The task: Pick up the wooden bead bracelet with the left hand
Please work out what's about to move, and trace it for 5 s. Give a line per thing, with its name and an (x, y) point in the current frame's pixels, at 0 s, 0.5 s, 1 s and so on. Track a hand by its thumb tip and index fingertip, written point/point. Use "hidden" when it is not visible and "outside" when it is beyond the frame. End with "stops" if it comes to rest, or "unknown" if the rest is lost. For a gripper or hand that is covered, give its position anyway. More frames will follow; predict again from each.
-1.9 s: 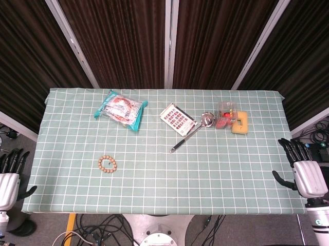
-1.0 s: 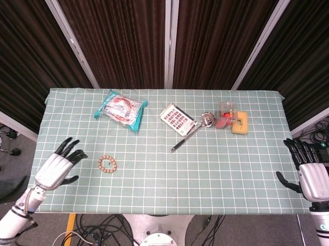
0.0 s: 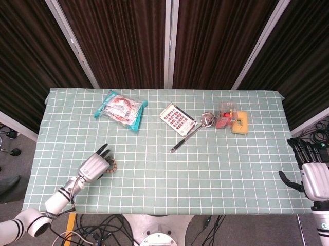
wooden bead bracelet: (107, 164) (107, 164) (109, 163) (112, 166) (118, 163) (121, 163) (120, 159) (115, 157) stops
left hand: (106, 169)/(113, 161) (106, 169)/(112, 161) (108, 168)/(113, 163) (111, 169)/(113, 164) (116, 165)/(118, 160) (123, 162)/(121, 167) (123, 159)/(119, 167) (116, 157)/(113, 166) stops
right hand: (279, 171)/(287, 140) (280, 172)/(288, 140) (279, 172)/(287, 141) (280, 173)/(289, 141) (281, 173)/(291, 141) (284, 171)/(293, 139) (290, 169)/(300, 135) (289, 166)/(299, 134) (291, 167)/(300, 134) stops

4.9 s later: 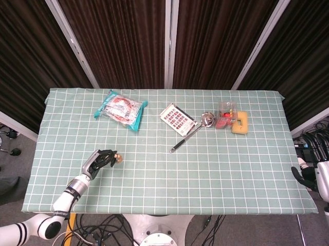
left hand: (116, 159)/(112, 166) (116, 157)/(112, 166) (121, 158)/(114, 167) (123, 159)/(115, 167) (123, 160)/(116, 167) (125, 160)/(118, 167) (125, 160)/(119, 167) (125, 160)/(119, 167) (125, 160)/(120, 167) (125, 161)/(120, 167) (126, 160)/(122, 166)

